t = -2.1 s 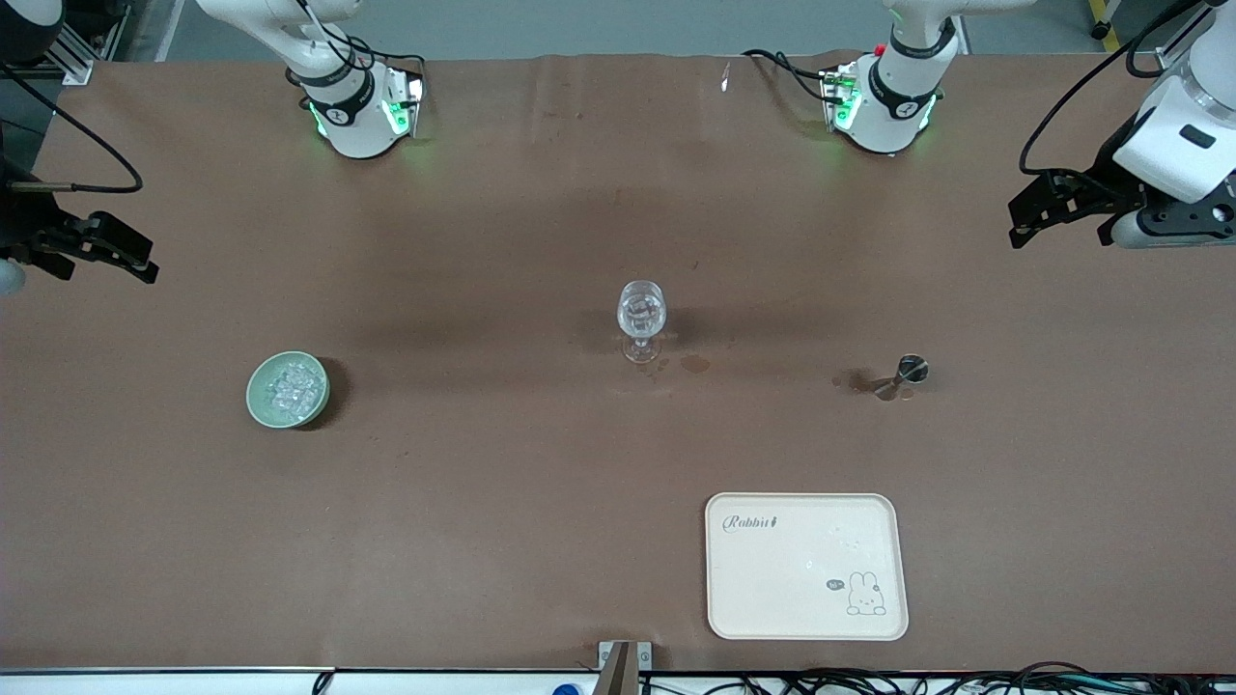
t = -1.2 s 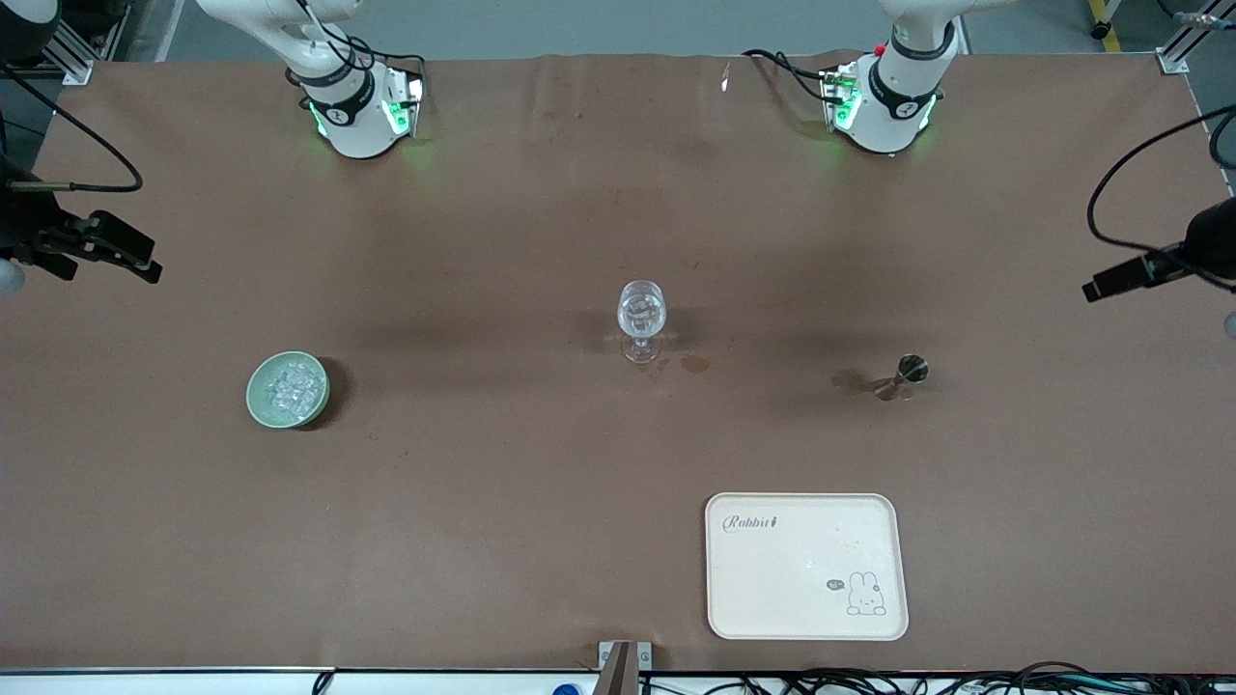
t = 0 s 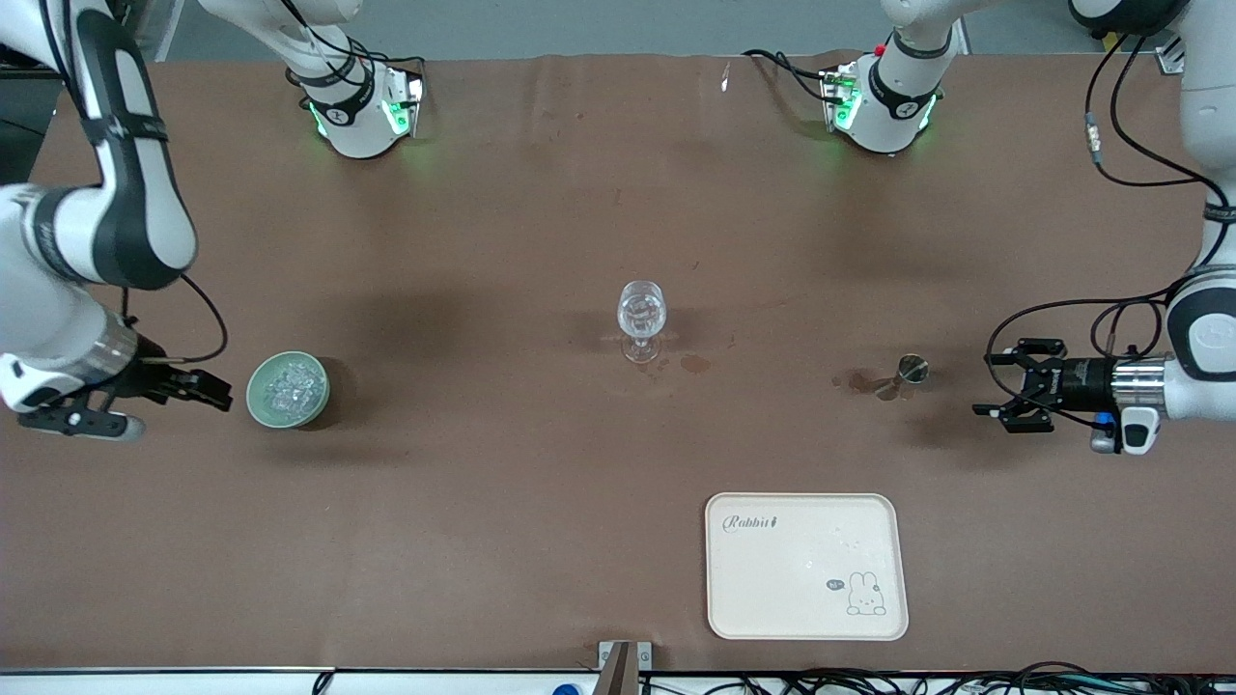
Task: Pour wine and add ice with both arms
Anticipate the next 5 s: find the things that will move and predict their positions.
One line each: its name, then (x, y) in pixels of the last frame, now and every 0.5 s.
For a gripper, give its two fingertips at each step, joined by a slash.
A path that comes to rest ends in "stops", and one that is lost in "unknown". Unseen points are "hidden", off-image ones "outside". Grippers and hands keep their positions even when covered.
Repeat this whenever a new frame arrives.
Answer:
metal jigger: (906, 376) (906, 376) (906, 376) (906, 376) (906, 376) (905, 376) (899, 377) (877, 379) (830, 382) (769, 364) (726, 338)
clear ice cube: (292, 392) (292, 392) (292, 392) (292, 392) (292, 392) (289, 393) (265, 392) (187, 358) (149, 296) (150, 322) (142, 317)
robot's left gripper: (975, 408)/(985, 362) (948, 419)/(950, 373) (923, 417)/(925, 374) (903, 406)/(907, 369) (895, 397)/(900, 367) (891, 391)/(895, 368) (890, 385)/(892, 373) (867, 387)/(870, 377) (822, 395)/(825, 384) (762, 377)/(766, 364) (714, 347)/(718, 334)
robot's right gripper: (167, 398)/(225, 404) (228, 403)/(276, 407) (262, 389)/(296, 392) (269, 385)/(298, 387) (274, 386)/(299, 388) (281, 389)/(293, 390) (257, 396)/(270, 397) (178, 352)/(193, 353) (142, 284)/(161, 284) (148, 316)/(165, 316) (140, 315)/(158, 315)

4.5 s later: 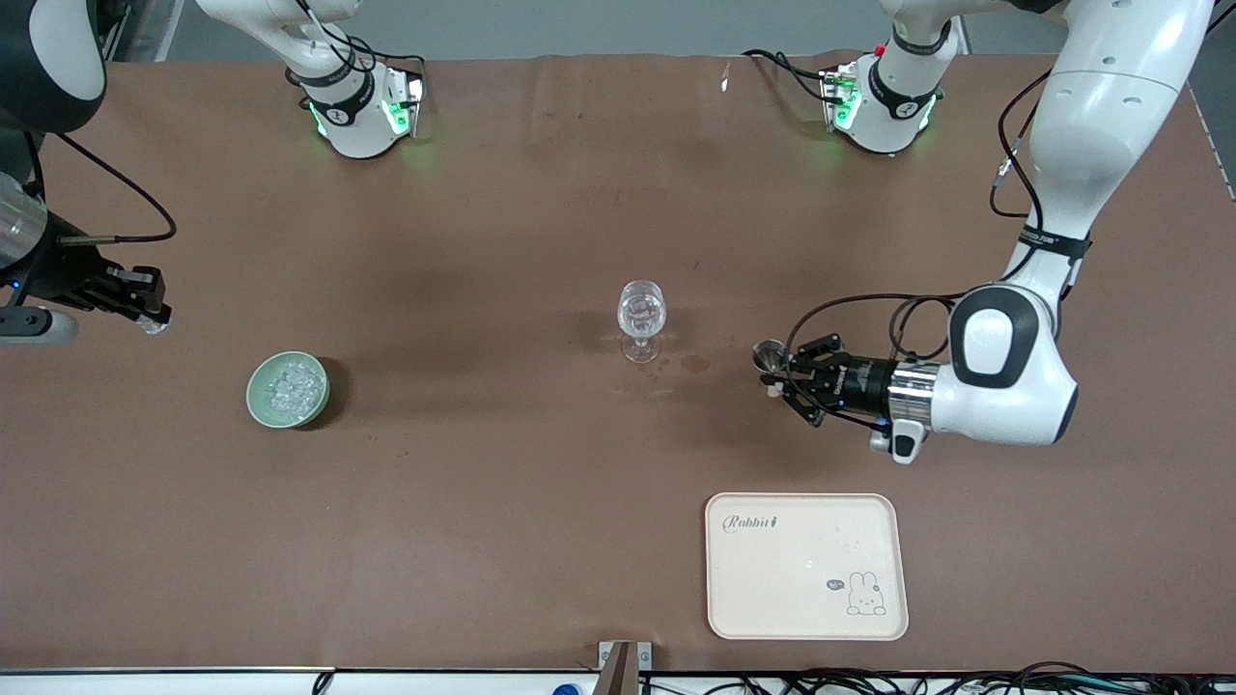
metal jigger: (771, 365) (727, 339) (689, 316) (678, 307) (673, 301) (669, 296) (668, 295) (666, 295) (687, 318) (730, 360) (776, 404)
clear ice cube: (151, 322) (142, 317) (134, 309) (115, 292) (90, 279) (96, 282) (108, 283) (112, 284) (130, 286) (166, 291) (214, 295)
robot's left gripper: (763, 378)/(767, 365) (714, 347)/(719, 335) (696, 331)/(700, 318) (688, 323)/(692, 310) (684, 317)/(688, 305) (681, 313)/(685, 300) (684, 313)/(688, 300) (679, 310)/(683, 297) (681, 314)/(685, 301) (700, 343)/(703, 329) (775, 421)/(776, 405)
robot's right gripper: (147, 316)/(165, 315) (140, 315)/(158, 315) (131, 302)/(149, 302) (114, 282)/(133, 282) (88, 271)/(108, 271) (92, 272)/(112, 273) (103, 273)/(122, 273) (106, 274)/(125, 274) (107, 274)/(127, 274) (116, 276)/(135, 276) (211, 292)/(230, 291)

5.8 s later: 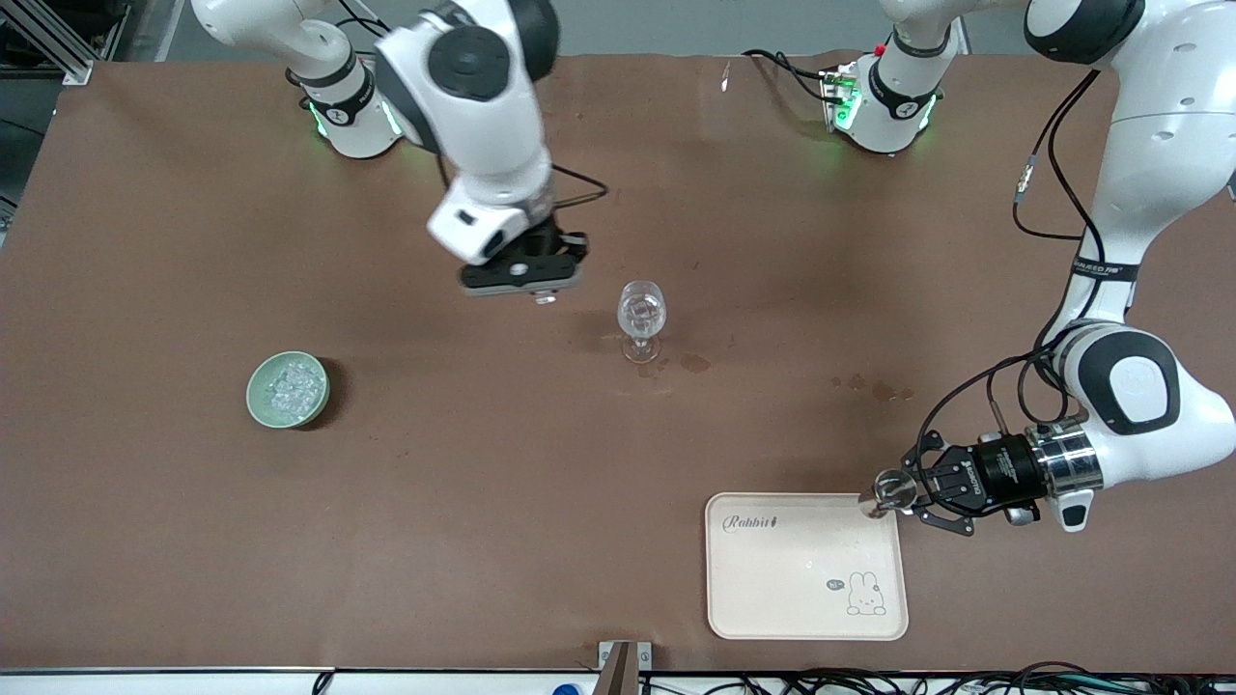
metal jigger: (888, 494) (878, 521) (867, 547) (861, 552) stops
clear ice cube: (545, 295) (589, 298) (633, 301) (641, 306) (641, 312) stops
robot's left gripper: (880, 508)/(875, 493) (895, 552)/(887, 538) (869, 567)/(861, 554) (854, 565)/(847, 553) (851, 564)/(840, 547) (891, 584)/(863, 528) (972, 529)/(974, 472) (1046, 449)/(1089, 407) (1099, 349)/(1175, 327) (1070, 257)/(1150, 241) (1047, 225)/(1127, 214)
robot's right gripper: (535, 287)/(551, 285) (610, 296)/(625, 294) (630, 287)/(645, 285) (632, 289)/(647, 287) (615, 291)/(662, 285) (483, 349)/(552, 349) (266, 397)/(339, 406) (146, 349)/(221, 356) (85, 273)/(166, 279) (18, 247)/(105, 253) (43, 250)/(126, 253)

